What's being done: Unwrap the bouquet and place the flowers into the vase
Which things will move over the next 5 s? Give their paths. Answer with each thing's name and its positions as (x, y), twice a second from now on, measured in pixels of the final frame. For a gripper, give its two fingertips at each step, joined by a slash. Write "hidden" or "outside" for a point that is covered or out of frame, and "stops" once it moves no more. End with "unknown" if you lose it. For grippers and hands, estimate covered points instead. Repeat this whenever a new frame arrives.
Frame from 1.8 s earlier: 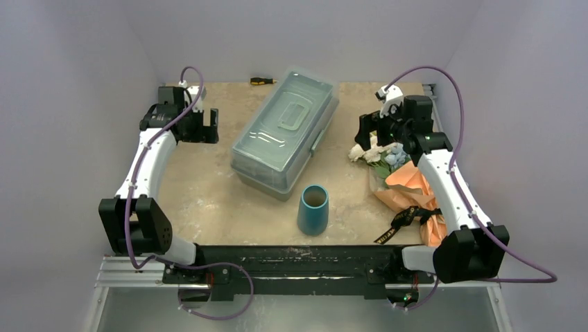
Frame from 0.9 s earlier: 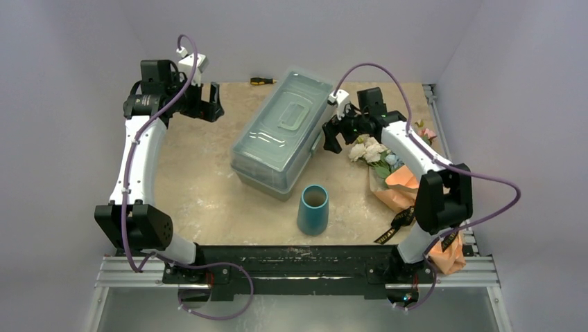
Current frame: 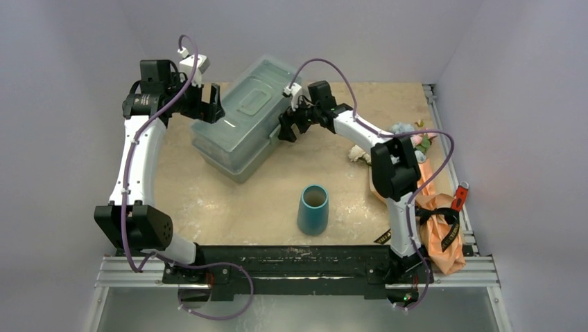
translucent green plastic box: (246, 117) (234, 113) (233, 111) (229, 109) (212, 106) (208, 105) (206, 105) stops
flower bouquet in orange paper: (412, 190) (412, 190) (412, 190) (412, 190) (412, 190) (404, 181) (397, 173) (386, 160) (363, 138) (357, 136) (357, 136)
black ribbon with gold lettering: (424, 221) (424, 221) (424, 221) (424, 221) (424, 221) (417, 214) (408, 207) (397, 195) (372, 166) (362, 161) (360, 161)
robot's left gripper: (199, 105)/(224, 113) (232, 95)/(249, 116) (293, 122)/(289, 147) (285, 126)/(279, 148) (261, 116)/(258, 138) (264, 120)/(263, 143) (280, 127)/(280, 151) (279, 124)/(284, 147) (281, 115)/(288, 131) (291, 116)/(296, 127) (298, 151)/(299, 157)
robot's right gripper: (278, 137)/(290, 122) (266, 119)/(278, 105) (338, 103)/(356, 85) (369, 144)/(389, 133) (391, 157)/(413, 147) (414, 174)/(437, 165) (411, 186)/(424, 182) (395, 154)/(395, 154) (375, 128)/(375, 128) (378, 130)/(392, 134) (372, 170)/(380, 171)

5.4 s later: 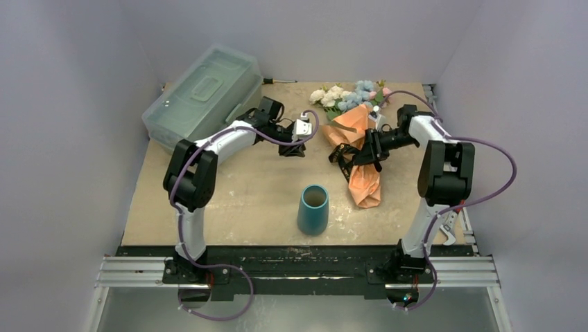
black ribbon with gold lettering: (355, 160) (356, 160) (353, 160) (343, 160) (342, 160) (340, 160) (339, 159) (337, 158) (336, 156) (334, 153) (329, 151)
robot's left gripper: (306, 151)/(306, 155) (326, 156)/(325, 160) (329, 157)/(328, 162) (328, 161)/(327, 167) (331, 148)/(330, 156) (327, 144)/(327, 152) (328, 146)/(328, 152) (323, 146)/(323, 146) (316, 144)/(316, 144) (296, 141)/(296, 141) (280, 141)/(280, 141)
robot's right gripper: (355, 163)/(359, 163) (378, 157)/(385, 158) (365, 158)/(372, 159) (354, 159)/(360, 160) (356, 158)/(359, 158) (357, 159)/(359, 159) (358, 158)/(358, 158) (361, 157)/(361, 157) (368, 157)/(368, 157) (377, 159)/(377, 159) (382, 164)/(382, 164)

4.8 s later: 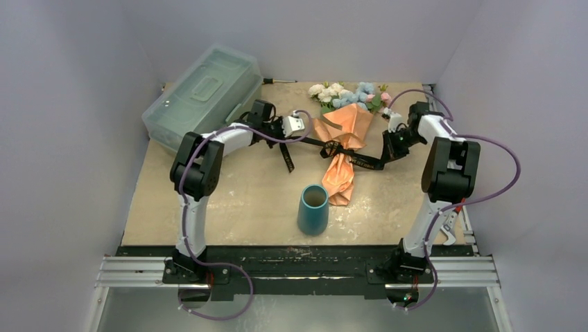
robot's left gripper: (285, 140)/(285, 140) (270, 138)/(270, 138) (268, 137)/(268, 137) (261, 137)/(261, 137) (257, 140)/(257, 140) (248, 143)/(248, 143) (245, 144)/(245, 144) (254, 143)/(254, 143) (288, 136)/(288, 149) (315, 144)/(316, 155) (321, 154)/(321, 155)
robot's right gripper: (380, 163)/(380, 163) (388, 164)/(388, 164) (398, 161)/(398, 161) (414, 160)/(414, 160) (428, 162)/(428, 162) (438, 164)/(438, 164) (449, 168)/(449, 168) (430, 167)/(446, 163) (371, 145)/(384, 141) (342, 141)/(354, 137) (339, 140)/(349, 138)

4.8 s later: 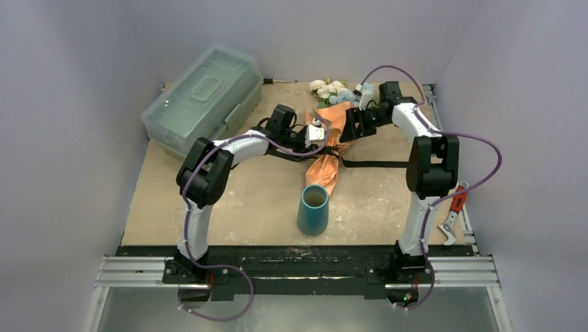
robot's left gripper: (319, 151)/(319, 157) (323, 150)/(323, 150) (324, 139)/(324, 139) (305, 162)/(305, 162) (307, 157)/(307, 158) (307, 144)/(308, 149) (319, 132)/(321, 135) (320, 144)/(323, 152) (318, 151)/(322, 164) (316, 154)/(319, 168) (313, 156)/(316, 167)
robot's right gripper: (340, 141)/(351, 138) (343, 140)/(347, 139) (347, 140)/(347, 140) (348, 139)/(348, 139) (343, 134)/(348, 131) (344, 134)/(349, 129) (334, 144)/(337, 140) (331, 151)/(334, 147) (333, 153)/(334, 152) (333, 149)/(333, 149) (335, 147)/(335, 147)

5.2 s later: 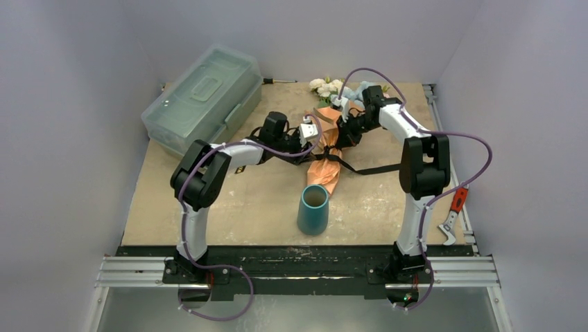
robot's left gripper: (315, 149)/(317, 157) (325, 132)/(327, 137) (326, 146)/(327, 150) (325, 148)/(327, 151) (323, 149)/(323, 149) (318, 146)/(318, 146) (311, 145)/(315, 149) (329, 139)/(332, 147) (328, 141)/(331, 147) (331, 139)/(335, 149) (321, 143)/(326, 149)
robot's right gripper: (336, 147)/(336, 147) (335, 146)/(335, 146) (335, 146)/(335, 146) (335, 146)/(335, 146) (339, 146)/(339, 146) (344, 148)/(344, 148) (349, 149)/(349, 149) (345, 149)/(345, 149) stops

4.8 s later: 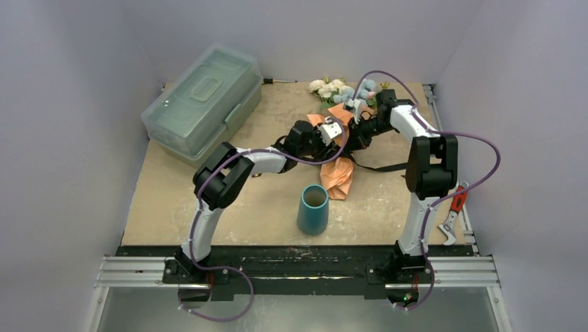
black ribbon with gold lettering: (334, 160) (331, 159) (330, 159) (329, 159) (329, 159) (329, 159) (325, 158) (319, 159) stops
robot's left gripper: (327, 140)/(332, 148) (317, 142)/(322, 147) (308, 141)/(313, 145) (307, 142)/(312, 146) (311, 143)/(316, 148) (310, 143)/(315, 148) (305, 143)/(310, 147) (304, 142)/(309, 146) (304, 142)/(309, 146) (307, 142)/(313, 146) (309, 142)/(315, 146)
robot's right gripper: (344, 150)/(344, 150) (349, 152)/(349, 152) (351, 154)/(351, 154) (354, 153)/(357, 148) (332, 150)/(335, 144) (333, 147)/(333, 147) (349, 145)/(349, 145) (357, 149)/(360, 145) (334, 144)/(337, 138) (334, 141)/(337, 135) (327, 147)/(331, 140)

